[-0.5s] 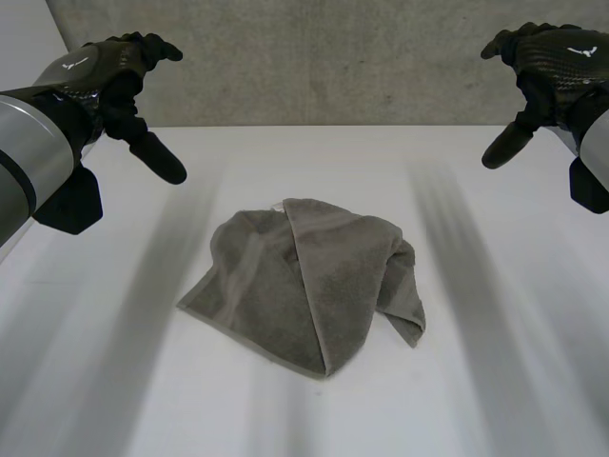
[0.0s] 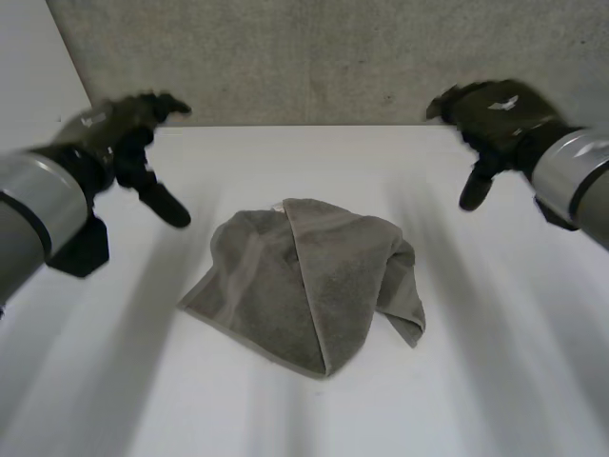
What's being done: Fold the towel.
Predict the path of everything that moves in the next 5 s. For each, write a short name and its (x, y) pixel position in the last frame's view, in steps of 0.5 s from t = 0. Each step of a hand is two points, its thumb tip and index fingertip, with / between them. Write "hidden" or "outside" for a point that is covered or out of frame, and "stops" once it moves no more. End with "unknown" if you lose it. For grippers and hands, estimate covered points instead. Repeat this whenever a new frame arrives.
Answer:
gray towel: (304, 281) (308, 271) (312, 262) (322, 270) (304, 290) (286, 310) (274, 322) (270, 324) (266, 325) (265, 326) (272, 314)
left robot hand: (184, 221)/(187, 110) (213, 290)/(225, 188) (242, 360)/(262, 266) (273, 328)/(275, 286) (231, 313)/(238, 282) (190, 297)/(202, 278) (161, 288)/(176, 275) (150, 289)/(166, 276) (140, 290)/(155, 277) stops
right robot hand: (466, 206)/(428, 116) (401, 205)/(373, 151) (336, 204)/(317, 186) (388, 222)/(374, 199) (371, 245)/(342, 200) (355, 267)/(310, 202) (360, 274)/(313, 207) (399, 258)/(369, 218) (438, 242)/(426, 229) (299, 291)/(255, 221) (277, 288)/(250, 255)

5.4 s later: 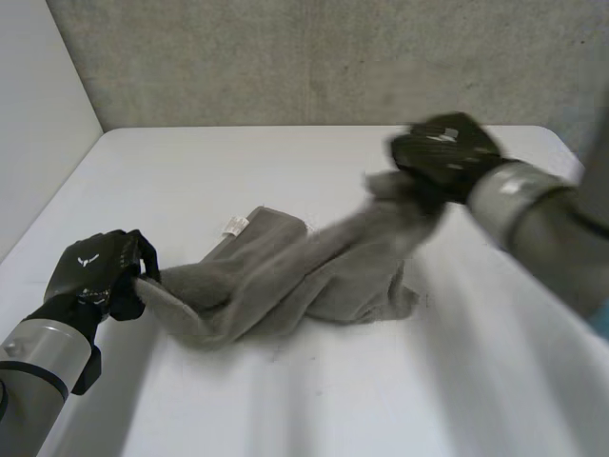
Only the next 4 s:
gray towel: (297, 267) (309, 175) (300, 185) (293, 236) (295, 248) (295, 248) (296, 245) (299, 239) (317, 277)
left robot hand: (139, 293)/(154, 280) (137, 126)/(150, 113) (153, 172)/(164, 155) (165, 269)/(173, 249) (164, 284)/(172, 265) (163, 285)/(172, 266) (166, 293)/(174, 273) (155, 290)/(165, 269) (150, 271)/(162, 247)
right robot hand: (412, 189)/(398, 167) outside (430, 248)/(412, 229) (440, 295)/(414, 249) (441, 317)/(413, 271) (432, 299)/(414, 267) (465, 281)/(450, 253) (494, 268)/(479, 242) (538, 252)/(521, 231)

